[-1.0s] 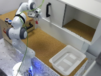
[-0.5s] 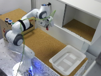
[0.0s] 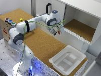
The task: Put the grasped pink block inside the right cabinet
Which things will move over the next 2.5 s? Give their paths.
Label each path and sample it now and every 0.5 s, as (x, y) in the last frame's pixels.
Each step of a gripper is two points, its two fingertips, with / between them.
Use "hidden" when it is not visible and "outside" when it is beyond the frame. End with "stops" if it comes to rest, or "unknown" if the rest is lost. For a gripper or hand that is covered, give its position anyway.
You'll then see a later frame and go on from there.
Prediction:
pink block: (59, 33) (68, 33) (74, 34) (77, 33) (78, 32) (79, 31)
gripper: (60, 32)/(59, 30) (69, 33)/(68, 31) (75, 32)/(74, 31) (78, 32)/(76, 31) (80, 32)/(78, 31) (81, 31)/(79, 30)

